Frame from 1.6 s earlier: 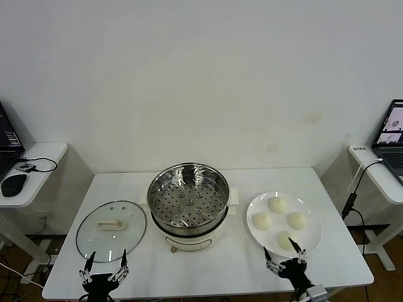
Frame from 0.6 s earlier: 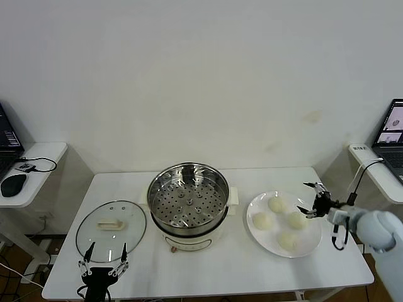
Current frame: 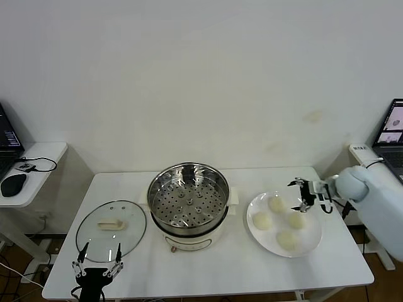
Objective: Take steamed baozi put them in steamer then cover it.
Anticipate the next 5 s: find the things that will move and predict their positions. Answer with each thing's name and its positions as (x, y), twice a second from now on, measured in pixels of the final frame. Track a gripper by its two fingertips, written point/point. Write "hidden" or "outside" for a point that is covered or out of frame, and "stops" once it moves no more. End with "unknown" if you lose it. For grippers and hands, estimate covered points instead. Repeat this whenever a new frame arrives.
white baozi: (278, 204) (278, 204) (277, 200) (274, 190) (271, 179) (254, 164) (216, 157) (193, 169) (188, 177) (186, 179) (186, 180)
robot's left gripper: (87, 243)/(119, 244) (85, 242)/(116, 242) (84, 242)/(115, 242) (83, 241)/(115, 242) (85, 241)/(116, 242) (87, 238)/(117, 239) (83, 240)/(114, 240) (82, 240)/(112, 240) (81, 241)/(111, 241) (80, 242)/(111, 241) (79, 239)/(110, 239)
robot's right gripper: (287, 189)/(290, 210) (280, 194)/(285, 213) (277, 196)/(282, 214) (279, 198)/(282, 212) (276, 183)/(280, 197) (249, 148)/(254, 164) (203, 152)/(213, 165) (185, 167)/(199, 176) (180, 176)/(194, 183) (178, 168)/(199, 177) (209, 151)/(226, 168)

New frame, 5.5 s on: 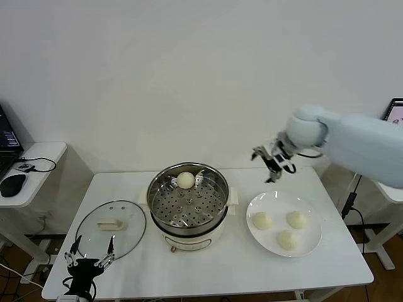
white baozi: (263, 221) (263, 221) (263, 221) (263, 221) (263, 221) (264, 217) (259, 199) (231, 165) (188, 174) (169, 190) (169, 192)
robot's right gripper: (260, 166)/(271, 188) (269, 193)/(278, 215) (264, 204)/(272, 225) (260, 210)/(267, 231) (260, 215)/(266, 232) (262, 215)/(266, 227) (260, 189)/(264, 202) (222, 160)/(226, 174) (182, 172)/(184, 186) (169, 186)/(171, 200) (169, 188)/(171, 205)

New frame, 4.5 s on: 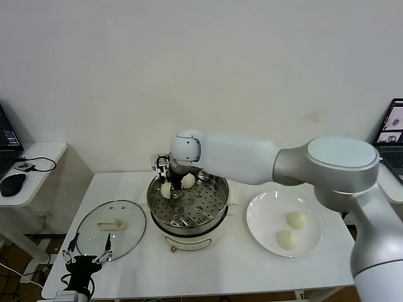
white baozi: (287, 240) (287, 240) (287, 240) (287, 240) (287, 240) (287, 240) (287, 240) (287, 239) (283, 227) (275, 197) (248, 176)
robot's left gripper: (78, 233)/(108, 234) (78, 234)/(108, 234) (80, 231)/(110, 232) (83, 232)/(113, 234) (84, 239)/(114, 240) (81, 241)/(112, 243) (81, 241)/(111, 242) (80, 241)/(110, 242) (81, 240)/(111, 241) (81, 237)/(111, 239) (79, 236)/(109, 237)
robot's right gripper: (169, 186)/(171, 200) (169, 188)/(171, 205) (193, 176)/(199, 198) (253, 179)/(263, 202) (285, 203)/(295, 227) (291, 224)/(301, 247) (290, 229)/(299, 252) (286, 231)/(293, 252) (285, 229)/(291, 246) (278, 194)/(283, 211) (251, 161)/(256, 179)

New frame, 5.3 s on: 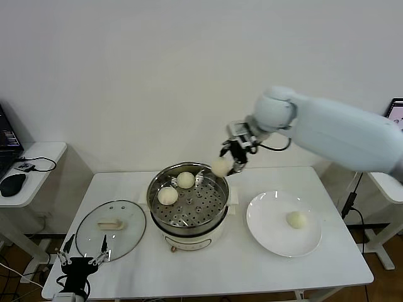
white baozi: (221, 167) (200, 188) (184, 206) (184, 211) stops
white baozi: (297, 220) (297, 220) (297, 220) (297, 220) (297, 220) (297, 220) (297, 220) (297, 220) (297, 220) (296, 219) (293, 212)
robot's left gripper: (74, 234)/(105, 235) (69, 233)/(100, 233) (68, 233)/(100, 233) (68, 234)/(100, 234) (67, 233)/(99, 232) (68, 230)/(100, 230) (69, 229)/(99, 228) (68, 234)/(98, 232) (66, 234)/(96, 232) (62, 235)/(93, 232) (61, 235)/(92, 233)
robot's right gripper: (218, 160)/(226, 177) (188, 184)/(199, 199) (179, 202)/(193, 214) (178, 208)/(195, 218) (178, 196)/(199, 210) (220, 174)/(235, 194) (277, 187)/(288, 210) (302, 205)/(310, 228) (303, 211)/(310, 232) (296, 211)/(302, 232) (294, 212)/(299, 228)

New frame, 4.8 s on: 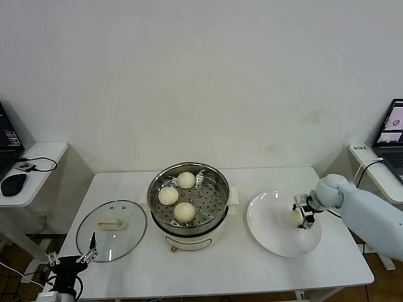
white baozi: (296, 218) (290, 204) (284, 190) (247, 175) (208, 177) (201, 189) (202, 191) stops
robot's left gripper: (61, 235)/(92, 232) (59, 235)/(91, 233) (60, 232)/(91, 229) (56, 232)/(88, 228) (51, 232)/(84, 228) (51, 232)/(83, 227) (50, 232)/(82, 228) (50, 231)/(82, 227) (55, 233)/(87, 229) (56, 230)/(88, 232) (66, 221)/(84, 233)
robot's right gripper: (294, 211)/(299, 229) (295, 211)/(300, 227) (286, 187)/(290, 204) (240, 163)/(243, 181) (208, 172)/(209, 189) (202, 183)/(203, 199) (203, 179)/(203, 200) (210, 165)/(207, 188) (226, 150)/(212, 170) (275, 154)/(251, 165) (334, 205)/(306, 207)

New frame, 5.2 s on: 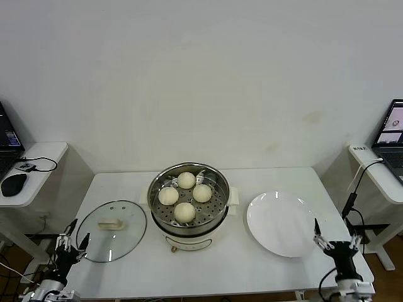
glass lid with cream handle: (111, 231) (111, 231) (111, 231) (111, 231) (111, 231) (107, 229) (104, 227) (103, 223) (112, 214) (122, 204) (144, 197)
robot's left gripper: (75, 219)/(88, 233) (94, 217)/(102, 232) (100, 210)/(107, 225) (103, 207)/(109, 222) (104, 204)/(110, 219) (107, 206)/(110, 214) (108, 211)/(108, 212) (93, 203)/(94, 204) (75, 188)/(76, 190) (107, 177)/(108, 178) (142, 171)/(143, 173)
robot's right gripper: (348, 219)/(319, 219) (363, 239)/(332, 235) (365, 246)/(334, 242) (363, 248)/(332, 244) (361, 250)/(330, 246) (357, 251)/(327, 248) (355, 251)/(324, 248) (348, 248)/(318, 247) (337, 247)/(308, 247) (328, 245)/(299, 246) (315, 247)/(288, 249)

